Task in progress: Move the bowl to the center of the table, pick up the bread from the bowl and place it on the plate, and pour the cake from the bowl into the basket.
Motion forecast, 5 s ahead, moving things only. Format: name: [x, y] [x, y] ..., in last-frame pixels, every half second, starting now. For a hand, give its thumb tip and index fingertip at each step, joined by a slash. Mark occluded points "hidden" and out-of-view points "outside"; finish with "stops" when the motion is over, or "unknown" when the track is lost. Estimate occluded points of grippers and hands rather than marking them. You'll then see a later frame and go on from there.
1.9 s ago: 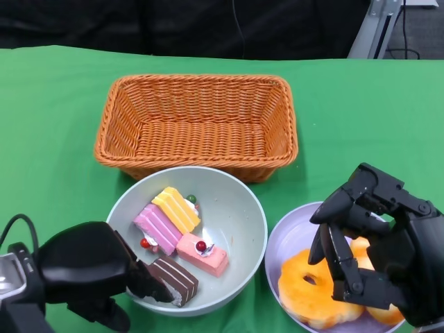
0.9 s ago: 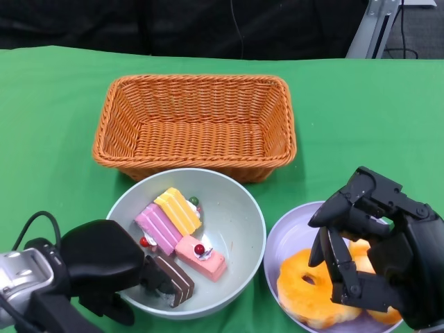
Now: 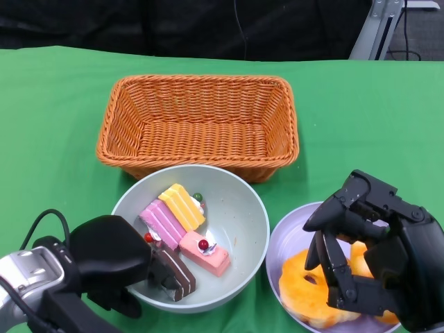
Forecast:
pale green bowl: [190, 239] [188, 235] [185, 232] [183, 228] [186, 231] [186, 232] [181, 230] [174, 228] [176, 226] [180, 229] [183, 229]
brown chocolate cake slice: [173, 273] [176, 267] [180, 261] [183, 255] [176, 267] [175, 268] [177, 264] [180, 260] [183, 258] [182, 261] [178, 259]
salmon pink cake slice with cherry: [205, 253] [205, 248] [206, 243] [206, 237] [204, 242] [205, 243] [202, 240] [200, 237] [201, 235] [202, 240] [201, 243]
purple striped cake slice: [162, 225] [163, 219] [164, 214] [164, 209] [163, 213] [163, 214] [160, 213] stops
yellow striped cake slice: [183, 207] [184, 202] [185, 197] [185, 192] [184, 197] [184, 197] [181, 196] [176, 195] [176, 194] [177, 199] [180, 200]
left black robot hand: [139, 314]/[176, 286] [139, 316]/[182, 277] [138, 319]/[188, 267] [138, 321]/[194, 258] [143, 307]/[182, 277] [146, 304]/[176, 288] [141, 306]/[174, 288] [135, 308]/[173, 284] [145, 303]/[165, 284] [149, 302]/[159, 282] [142, 297]/[155, 273]
right black robot hand: [307, 268]/[305, 228] [307, 270]/[303, 230] [306, 272]/[302, 231] [305, 274]/[301, 232] [305, 275]/[301, 233] [305, 275]/[301, 233] [305, 276]/[300, 234] [305, 277]/[300, 235] stops

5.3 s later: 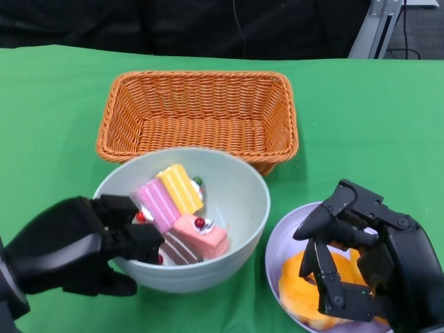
pale green bowl: [182, 220] [196, 143] [213, 84] [237, 59] [250, 56] [251, 61] [252, 67] [245, 58] [258, 7] [264, 36] [223, 89]
brown chocolate cake slice: [178, 249] [190, 174] hidden hidden hidden hidden hidden [196, 126] [196, 126] [196, 126] hidden
salmon pink cake slice with cherry: [201, 235] [218, 158] hidden hidden hidden hidden [219, 124] [219, 124] [219, 124] [219, 124] hidden
purple striped cake slice: [157, 205] [173, 137] hidden hidden hidden hidden [234, 128] [234, 128] [234, 128] [234, 128] hidden
yellow striped cake slice: [181, 189] [195, 119] [200, 74] hidden hidden hidden [249, 139] [249, 139] [249, 139] [249, 139] hidden
left black robot hand: [135, 288]/[149, 267] [161, 217]/[165, 184] [195, 150]/[191, 104] [236, 108]/[218, 55] [247, 82]/[221, 41] [238, 62]/[210, 43] [228, 43]/[198, 45] [216, 33]/[189, 35] [240, 3]/[207, 1] [234, 96]/[219, 31] [176, 169]/[177, 131]
right black robot hand: [302, 276]/[294, 237] [287, 292]/[277, 254] [274, 312]/[262, 275] [269, 323]/[256, 286] [268, 325]/[254, 289] [268, 327]/[254, 290] [268, 329]/[253, 292] [267, 329]/[253, 292] [267, 327]/[253, 292] [266, 323]/[253, 288] [269, 315]/[256, 280]

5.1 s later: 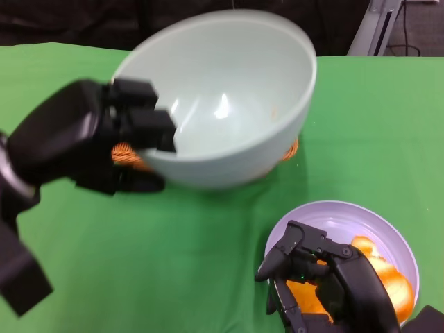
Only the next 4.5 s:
pale green bowl: [214, 99] [191, 189] [173, 259] [176, 248] [179, 236] [180, 234] [180, 237] stops
left black robot hand: [164, 183]/[169, 151] [133, 258]/[144, 228] [110, 316]/[126, 288] [121, 309]/[141, 284] [131, 302]/[155, 280] [140, 298]/[168, 253] [147, 294]/[181, 212] [158, 287]/[190, 198] [175, 273]/[196, 224] [191, 259]/[202, 249]
right black robot hand: [269, 313]/[256, 279] [272, 307]/[259, 273] [274, 303]/[262, 269] [274, 303]/[263, 269] [274, 302]/[263, 269] [274, 302]/[263, 269] [273, 303]/[262, 269] [275, 301]/[265, 267] [282, 295]/[272, 258] [289, 289]/[280, 250]

